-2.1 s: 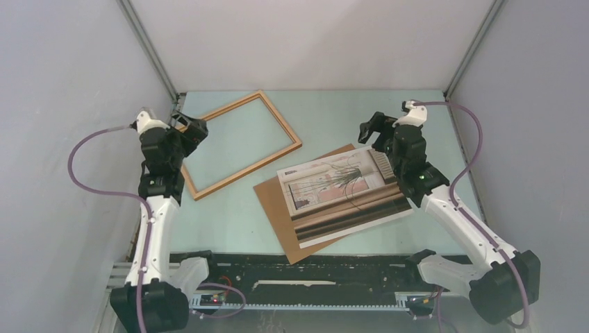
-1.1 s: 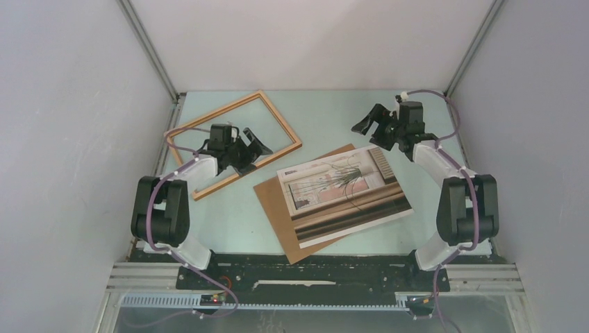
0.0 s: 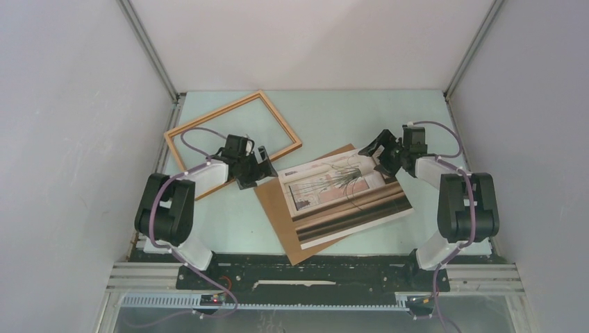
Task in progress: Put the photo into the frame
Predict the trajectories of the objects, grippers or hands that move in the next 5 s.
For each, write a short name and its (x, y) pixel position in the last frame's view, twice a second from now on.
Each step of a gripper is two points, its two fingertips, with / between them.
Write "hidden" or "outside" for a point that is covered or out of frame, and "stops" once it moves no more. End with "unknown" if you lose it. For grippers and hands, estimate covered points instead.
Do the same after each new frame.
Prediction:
robot's left gripper: (257, 184)/(276, 174) (263, 181)/(282, 171) (269, 175)/(284, 165) (272, 170)/(281, 161) (277, 164)/(280, 161) (278, 161)/(278, 161) (266, 160)/(266, 160) (259, 158)/(259, 158) (251, 154)/(251, 154) (249, 162)/(249, 162) (243, 178)/(244, 177)
robot's right gripper: (361, 152)/(375, 166) (362, 153)/(373, 168) (361, 154)/(372, 169) (361, 154)/(371, 168) (360, 154)/(371, 168) (360, 154)/(371, 168) (360, 151)/(372, 164) (360, 153)/(374, 164) (351, 169)/(369, 177) (353, 173)/(372, 181) (356, 178)/(373, 186)

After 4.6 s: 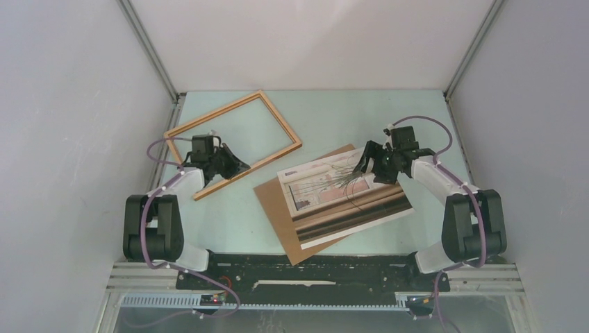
clear plastic sheet: (322, 197) (322, 197) (322, 197) (322, 197) (322, 197) (322, 197) (322, 197) (322, 197) (319, 197) (307, 188) (294, 175)
robot's left gripper: (249, 167)/(249, 167) (239, 182)/(245, 177) (224, 188)/(243, 175) (249, 217)/(267, 205) (248, 211)/(264, 196) (256, 209)/(270, 195) (261, 205)/(272, 190) (266, 194)/(273, 180) (267, 192)/(267, 192) (264, 187)/(264, 187) (251, 167)/(251, 167)

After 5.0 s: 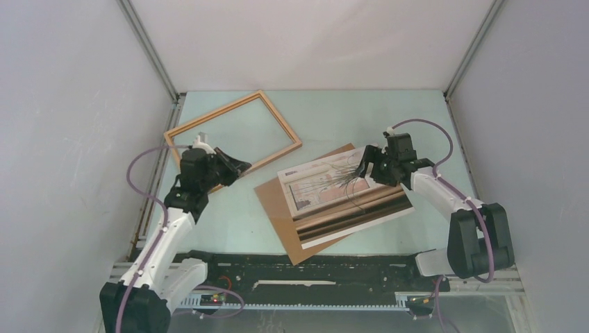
clear plastic sheet: (293, 174) (270, 159) (244, 146) (237, 145) (232, 143) stops
robot's left gripper: (249, 164)/(249, 164) (230, 149)/(230, 149) (206, 131)/(206, 131) (188, 131)/(188, 131) (181, 133)/(181, 133) (195, 159)/(195, 159) (215, 182)/(216, 182) (208, 196)/(216, 182) (217, 194)/(226, 180) (222, 193)/(229, 180) (226, 182)/(230, 174)
robot's right gripper: (355, 174)/(375, 180) (357, 176)/(376, 182) (360, 174)/(379, 180) (360, 174)/(379, 181) (358, 178)/(378, 185) (351, 182)/(370, 188) (333, 175)/(349, 181) (331, 171)/(347, 177) (328, 169)/(343, 174) (319, 166)/(333, 171) (319, 166)/(332, 171)

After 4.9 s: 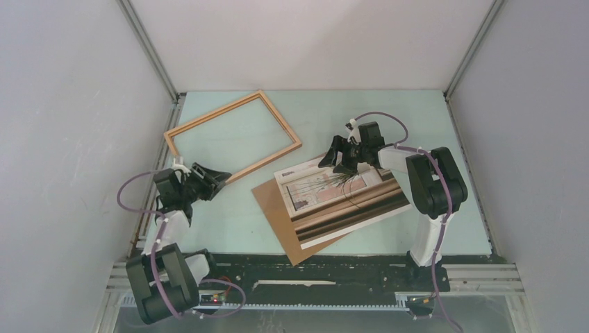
clear plastic sheet: (232, 143) (232, 143) (232, 143) (232, 143) (231, 142) (229, 140) (228, 139) (227, 137) stops
robot's left gripper: (226, 182)/(230, 174) (231, 184)/(232, 182) (233, 184)/(233, 184) (220, 167)/(220, 167) (204, 146)/(204, 146) (192, 139)/(192, 139) (190, 136)/(190, 136) (189, 132)/(189, 132) (187, 126)/(187, 126) (185, 120)/(185, 120) (184, 118)/(184, 118)
robot's right gripper: (319, 166)/(332, 171) (319, 166)/(332, 171) (320, 166)/(333, 171) (343, 168)/(358, 175) stops

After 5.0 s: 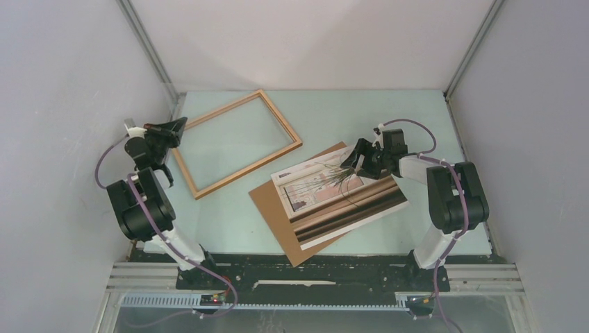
printed plant photo: (337, 192) (337, 192) (336, 192) (336, 192) (335, 192) (335, 192) (335, 192) (335, 192) (335, 192) (341, 188) (357, 178)
robot's left gripper: (184, 118)/(184, 118) (185, 117)/(185, 117) (187, 124)/(187, 124) (193, 139)/(192, 136) (191, 149)/(195, 136) (194, 155)/(201, 141) (177, 169)/(193, 150) (195, 155)/(214, 140) (209, 156)/(229, 145) (217, 155)/(236, 144) (220, 155)/(239, 146)
robot's right gripper: (341, 166)/(356, 173) (341, 166)/(356, 173) (341, 166)/(356, 173) (339, 166)/(354, 173) (333, 170)/(350, 174) (333, 170)/(350, 174) (333, 171)/(350, 174) (302, 189)/(320, 186) (248, 228)/(265, 220) (258, 228)/(275, 221) (289, 214)/(308, 208)

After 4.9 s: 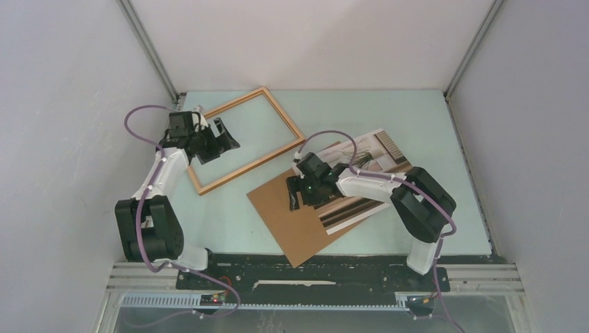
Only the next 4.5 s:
wooden picture frame: (236, 138) (236, 138) (236, 138) (236, 138) (236, 138) (235, 138) (235, 138) (239, 146) (247, 160) (264, 169)
printed plant photo: (357, 178) (357, 178) (370, 169) (397, 146) (400, 143) stops
brown backing board: (318, 201) (318, 201) (341, 190) (371, 169) (374, 166) stops
clear plastic sheet: (236, 138) (236, 138) (236, 138) (236, 138) (236, 138) (235, 138) (235, 138) (239, 146) (247, 160) (264, 169)
robot's left gripper: (220, 155)/(238, 145) (222, 150)/(242, 142) (225, 147)/(243, 137) (235, 149)/(252, 139) (225, 147)/(245, 139) stops
robot's right gripper: (291, 210)/(310, 205) (243, 248)/(262, 236) (272, 225)/(293, 222) (320, 193)/(342, 196) (260, 153)/(277, 163) (258, 158)/(269, 168) (257, 158)/(263, 164) (259, 160)/(262, 163) (283, 166)/(287, 167) (311, 162)/(313, 161)

